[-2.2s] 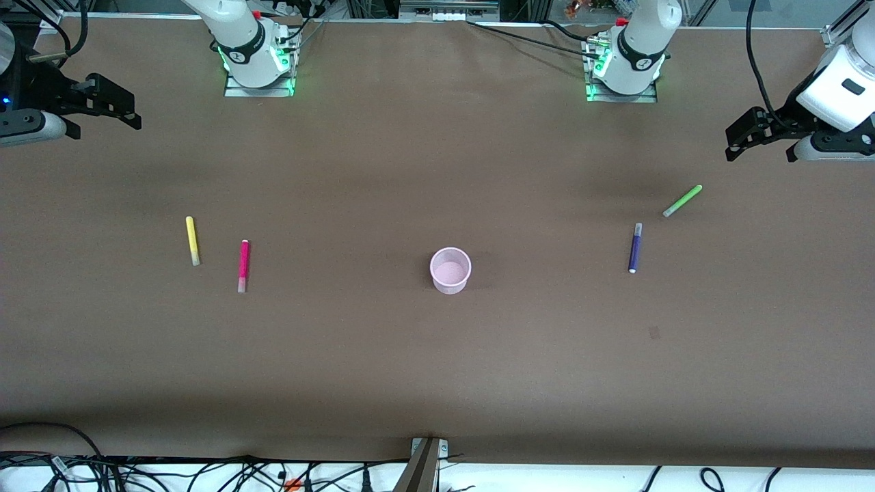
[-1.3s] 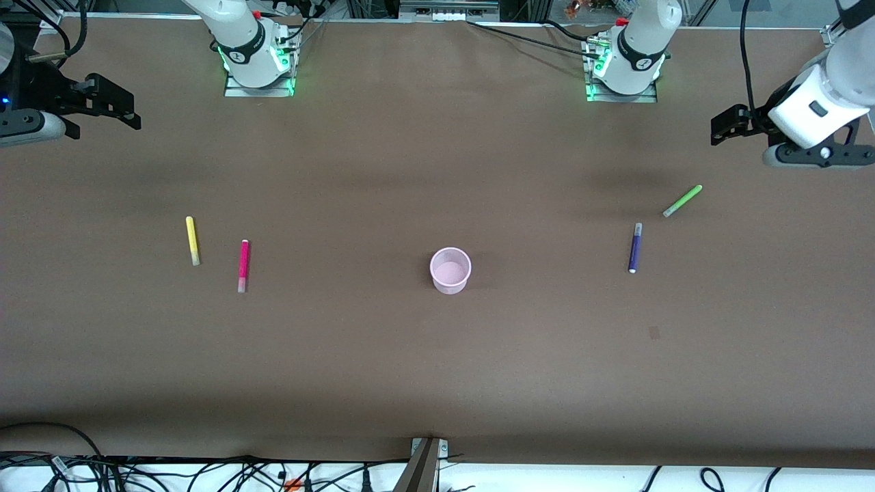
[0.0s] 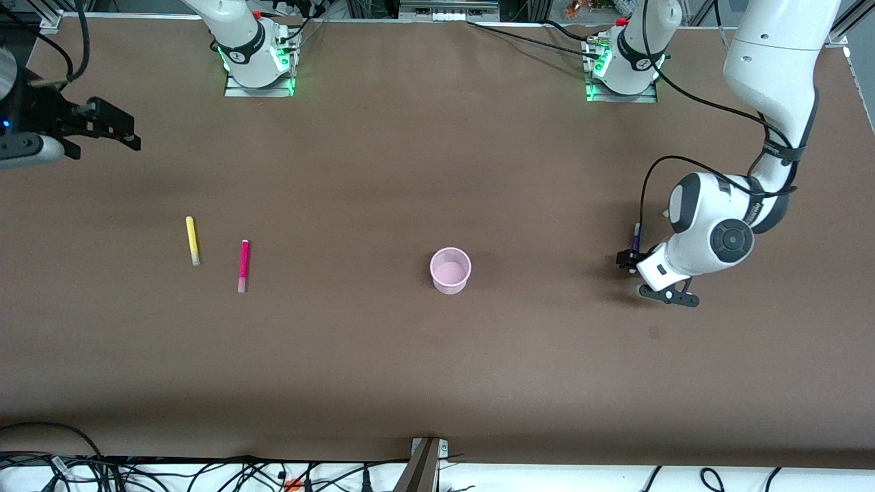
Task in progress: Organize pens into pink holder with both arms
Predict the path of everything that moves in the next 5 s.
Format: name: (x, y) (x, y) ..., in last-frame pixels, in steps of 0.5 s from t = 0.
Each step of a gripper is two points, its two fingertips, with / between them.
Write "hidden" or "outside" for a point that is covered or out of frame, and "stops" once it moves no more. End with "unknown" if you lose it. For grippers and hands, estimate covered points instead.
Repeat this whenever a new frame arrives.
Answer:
purple pen: (636, 247) (635, 247) (631, 245) (591, 243) (518, 265) (472, 281) (448, 278) stops
pink pen: (243, 267) (243, 267) (243, 267) (243, 267) (243, 267) (243, 267) (243, 267) (242, 265) (238, 260) (260, 250) (315, 238)
robot's left gripper: (621, 264)/(656, 272) (620, 260)/(637, 265) (625, 264)/(632, 266) (582, 254)/(589, 258) (497, 275)/(502, 282) (441, 277)/(447, 284) (430, 283)/(435, 290) (425, 270)/(432, 280) (426, 232)/(450, 267) (541, 202)/(570, 234) (660, 209)/(707, 234)
robot's right gripper: (82, 154)/(137, 146) (109, 185)/(160, 178) (150, 210)/(194, 207) (198, 232)/(235, 232) (224, 237)/(257, 237) (231, 247)/(259, 247) (237, 250)/(251, 249) (240, 250)/(246, 250) (232, 242)/(238, 242) (246, 223)/(252, 225) (319, 217)/(323, 222)

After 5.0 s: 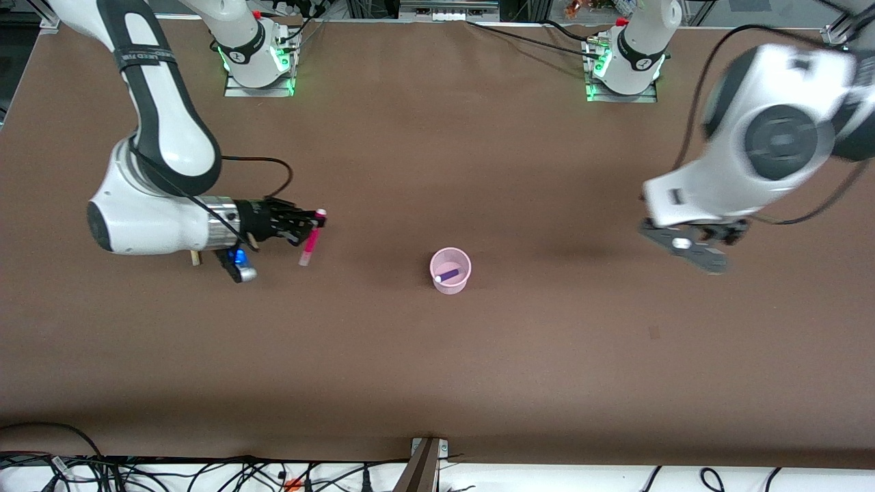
pink pen: (312, 238) (401, 247) (458, 261) (469, 258) (473, 257) (471, 257) (463, 264) (456, 269) stops
robot's left gripper: (654, 209)/(701, 234) (782, 226)/(841, 232) (758, 173)/(819, 177) (747, 182)/(807, 186) (748, 182)/(807, 184) (746, 180)/(805, 181) (722, 198)/(780, 201) (727, 203)/(786, 206) stops
robot's right gripper: (315, 217)/(320, 221) (407, 244)/(408, 251) (468, 258)/(467, 266) (483, 256)/(482, 264) (488, 252)/(487, 259) (482, 256)/(481, 263) (474, 263)/(473, 271) (467, 268)/(466, 275) (467, 264)/(464, 279) (464, 252)/(462, 289) (422, 249)/(427, 291)

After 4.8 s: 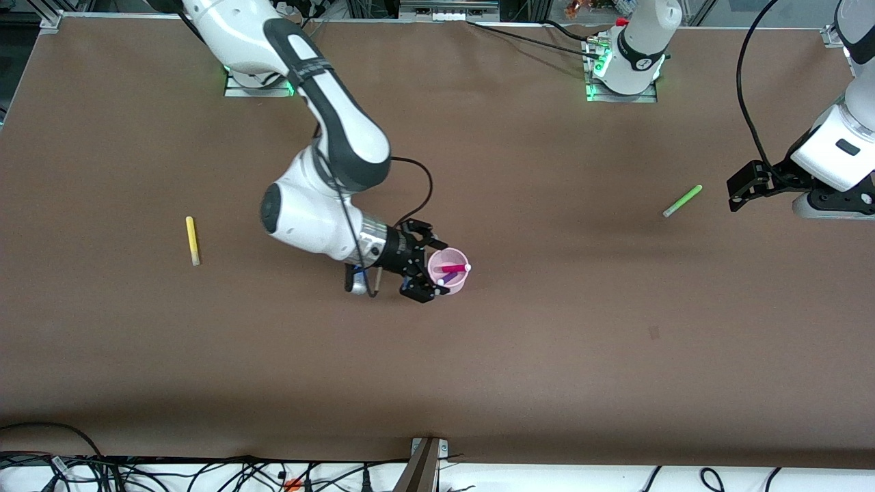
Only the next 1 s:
robot's right gripper: (444, 250)/(446, 291) (357, 228)/(373, 267) (266, 187)/(295, 210)

